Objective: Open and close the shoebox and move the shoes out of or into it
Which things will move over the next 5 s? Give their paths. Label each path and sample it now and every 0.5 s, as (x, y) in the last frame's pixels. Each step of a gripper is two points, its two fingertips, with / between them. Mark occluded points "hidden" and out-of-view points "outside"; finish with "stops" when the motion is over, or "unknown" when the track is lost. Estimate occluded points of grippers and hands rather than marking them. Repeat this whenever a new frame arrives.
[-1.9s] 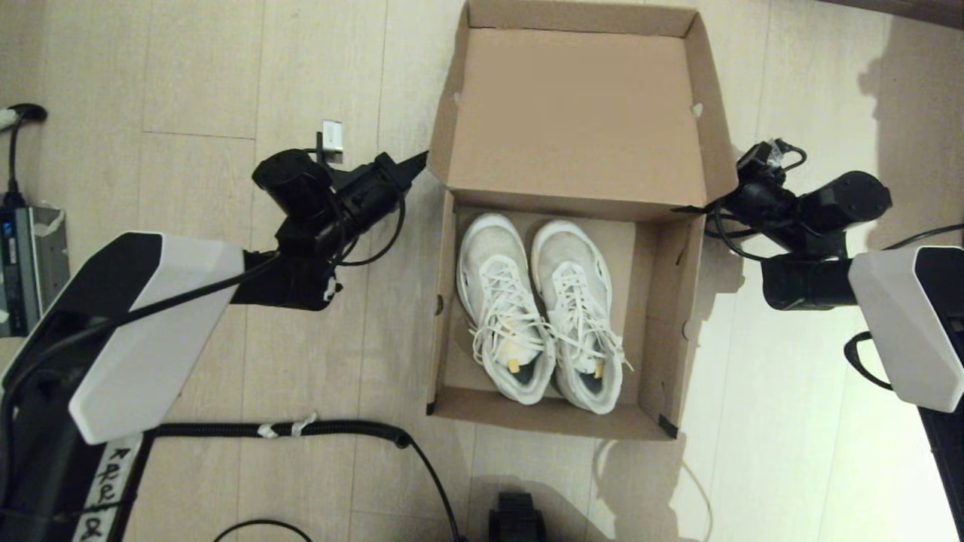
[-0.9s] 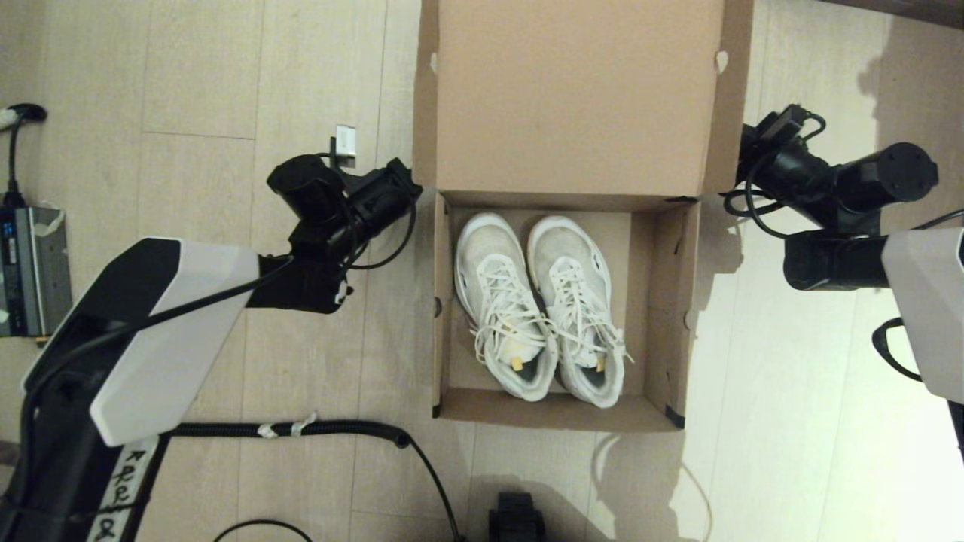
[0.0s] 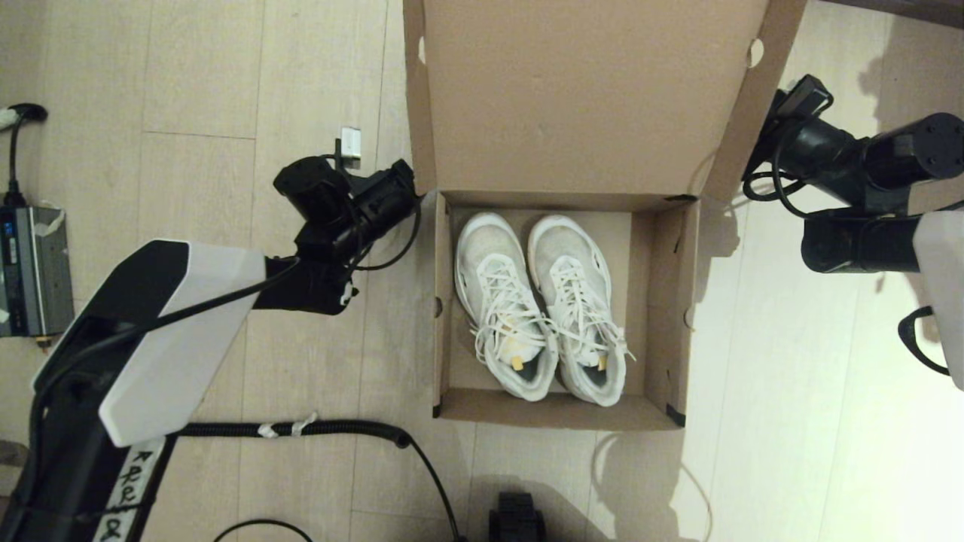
brown cardboard shoebox: (580, 197) (582, 195) (585, 192) (590, 188) (598, 183) (605, 181) (602, 209) (600, 286) (588, 326) (568, 315) (566, 315)
robot's left gripper: (447, 166)/(448, 165) (432, 130)/(433, 129) (433, 105)/(433, 104) (441, 79)/(442, 78) outside outside outside outside (387, 49)/(382, 40) (422, 284)/(423, 286) (416, 331)/(418, 334)
robot's right gripper: (711, 92)/(709, 95) (723, 73)/(720, 76) (731, 63)/(728, 67) (741, 64)/(739, 67) (767, 76)/(764, 80) (793, 81)/(790, 85) (882, 52)/(878, 58) outside outside outside outside

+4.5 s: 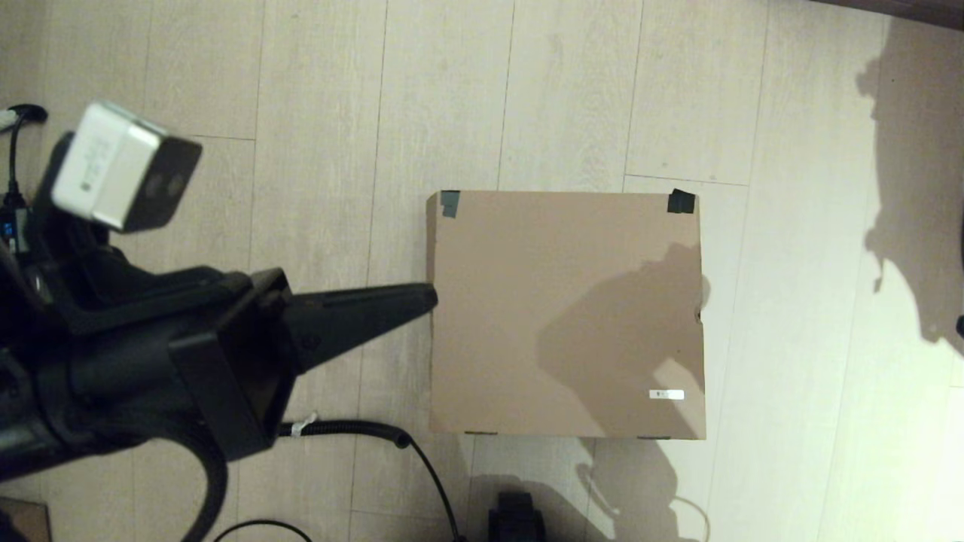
robot's left gripper: (422, 298)/(423, 299) (416, 331)/(418, 334) (358, 303)/(360, 304) (352, 308)/(354, 309) (342, 308)/(345, 309) (333, 313)/(336, 314) (253, 342)/(256, 342) (84, 457)/(88, 457) outside outside outside
robot's right gripper: outside outside outside outside outside outside (922, 390)/(921, 391) (853, 459)/(850, 459) (890, 507)/(886, 506) outside (915, 540)/(911, 539)

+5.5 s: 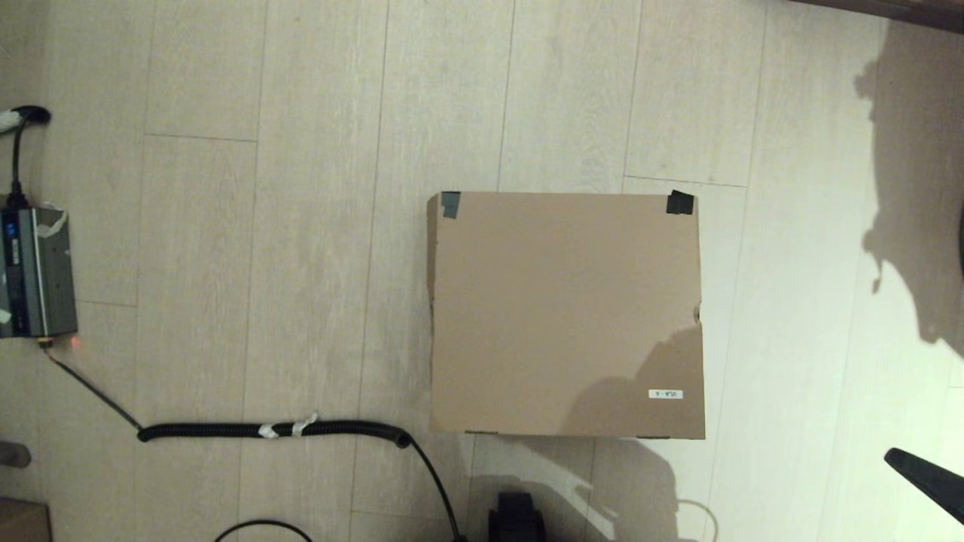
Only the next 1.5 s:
robot's right gripper: (899, 455)/(898, 455) outside outside outside

